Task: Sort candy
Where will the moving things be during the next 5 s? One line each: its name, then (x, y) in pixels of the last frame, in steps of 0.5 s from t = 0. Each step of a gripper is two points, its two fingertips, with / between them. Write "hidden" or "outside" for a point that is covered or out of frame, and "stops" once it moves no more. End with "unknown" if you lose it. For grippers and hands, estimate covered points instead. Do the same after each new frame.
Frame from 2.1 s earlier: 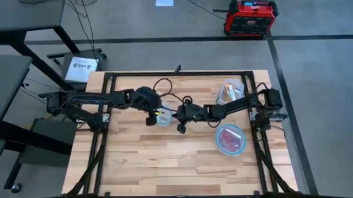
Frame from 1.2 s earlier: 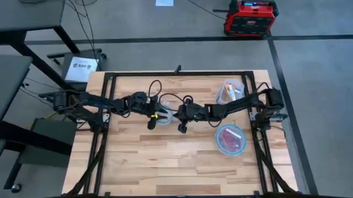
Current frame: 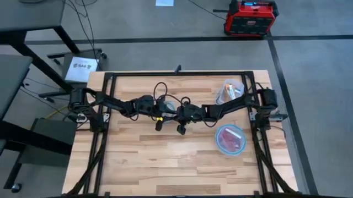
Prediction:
small round container with blue-rimmed lid: (167, 112) (162, 113) (160, 112) (160, 112) (159, 111) (159, 111) (158, 111) (156, 109) (154, 105) (151, 105) (149, 105)
left gripper: (176, 118)/(176, 112) (170, 119)/(171, 114) (154, 118)/(153, 113) (157, 120)/(156, 113) (157, 120)/(156, 113) (157, 120)/(156, 113) (157, 119)/(157, 113) (159, 116)/(158, 110) (161, 110)/(160, 105) (156, 115)/(155, 109) (150, 117)/(148, 111)
right gripper: (172, 119)/(173, 115) (177, 113)/(178, 111) (171, 105)/(172, 103) (169, 103)/(170, 101) (171, 105)/(172, 102) (170, 104)/(172, 101) (166, 104)/(168, 100) (165, 106)/(166, 102) (167, 108)/(168, 104) (164, 103)/(165, 100) (161, 94)/(162, 91)

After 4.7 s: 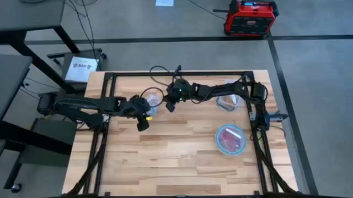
small round container with blue-rimmed lid: (149, 105) (148, 105) (149, 105) (152, 106) (154, 109) (154, 110) (153, 112) (154, 112) (154, 112) (156, 113) (158, 115)
left gripper: (152, 118)/(151, 111) (148, 117)/(147, 111) (150, 113)/(148, 107) (153, 105)/(152, 100) (155, 107)/(154, 102) (151, 112)/(149, 106) (146, 117)/(145, 111) (148, 117)/(146, 111) (150, 116)/(148, 110) (152, 116)/(150, 110) (156, 119)/(154, 113)
right gripper: (162, 101)/(163, 98) (159, 90)/(161, 87) (155, 93)/(156, 89) (157, 96)/(157, 91) (156, 99)/(156, 95) (159, 102)/(158, 97) (161, 104)/(159, 100) (161, 103)/(159, 99) (161, 102)/(159, 98) (162, 107)/(161, 102) (166, 109)/(164, 105)

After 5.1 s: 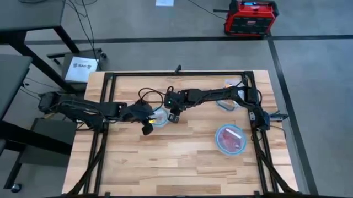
small round container with blue-rimmed lid: (159, 116) (161, 116) (163, 116) (163, 116) (163, 116) (162, 116) (158, 113) (151, 101) (146, 92) stops
left gripper: (157, 119)/(155, 114) (161, 119)/(159, 113) (164, 118)/(163, 113) (168, 118)/(166, 113) (170, 118)/(169, 113) (167, 118)/(166, 113) (161, 119)/(160, 112) (161, 114)/(160, 105) (154, 99)/(151, 91) (144, 91)/(141, 84) (143, 89)/(140, 83)
right gripper: (167, 109)/(165, 106) (168, 110)/(166, 107) (170, 112)/(167, 109) (170, 112)/(167, 109) (171, 110)/(168, 108) (176, 110)/(173, 108) (189, 118)/(186, 115) (204, 123)/(201, 119) (196, 113)/(196, 110) (172, 96)/(173, 93) (159, 87)/(160, 84)

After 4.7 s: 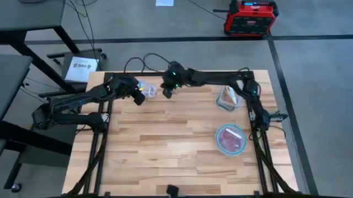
small round container with blue-rimmed lid: (146, 90) (146, 90) (146, 91) (138, 95) (131, 97) (130, 97) (130, 98) (130, 98) (130, 98) (129, 98) (129, 102)
left gripper: (142, 90)/(138, 83) (145, 89)/(140, 82) (147, 88)/(142, 82) (148, 87)/(143, 78) (139, 86)/(135, 79) (133, 85)/(129, 80) (132, 85)/(128, 80) (132, 84)/(128, 80) (135, 86)/(131, 81) (137, 88)/(133, 83) (139, 88)/(136, 83)
right gripper: (161, 87)/(162, 84) (158, 87)/(159, 84) (155, 87)/(156, 84) (153, 88)/(154, 85) (146, 91)/(147, 88) (141, 94)/(142, 92) (138, 98)/(139, 95) (136, 101)/(137, 98) (140, 104)/(141, 99) (145, 106)/(145, 101) (155, 99)/(154, 95)

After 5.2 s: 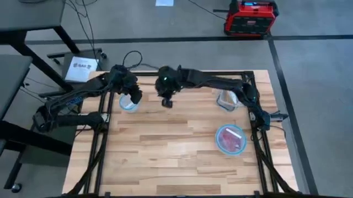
clear rectangular container with orange candy: (231, 93) (231, 93) (231, 93) (231, 93) (230, 93) (225, 94) (211, 97) (195, 109) stops
left gripper: (139, 88)/(137, 83) (140, 92)/(139, 83) (143, 93)/(140, 83) stops
right gripper: (159, 96)/(157, 92) (181, 90)/(178, 87) (211, 92)/(209, 89) (226, 102)/(221, 97) (226, 103)/(221, 98) (218, 104)/(215, 102) (203, 110)/(200, 108) (194, 120)/(190, 118) (209, 110)/(204, 108) (220, 108)/(215, 104) (224, 105)/(219, 102)

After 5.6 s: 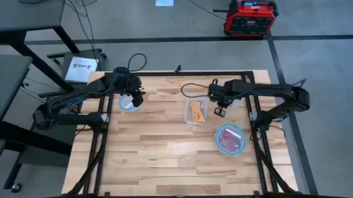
rectangular blue-rimmed lid: (227, 97) (217, 99) (218, 101) (218, 101) (218, 101) (218, 101) (219, 102) (210, 109) (202, 121) (198, 127) (195, 127)
left gripper: (146, 93)/(142, 84) (148, 91)/(144, 84) (149, 89)/(147, 84) (149, 89)/(147, 84) (149, 89)/(147, 84) (149, 89)/(147, 84) (149, 89)/(147, 84) (150, 88)/(148, 83) (153, 89)/(151, 84) (159, 100)/(158, 94) (162, 95)/(161, 90)
right gripper: (223, 103)/(220, 101) (224, 100)/(223, 97) (227, 103)/(226, 100) (227, 103)/(226, 100) (227, 103)/(226, 100) (227, 103)/(226, 100) (227, 104)/(226, 101) (221, 107)/(220, 105) (216, 119)/(215, 117) (212, 125)/(211, 123) (208, 125)/(207, 123)

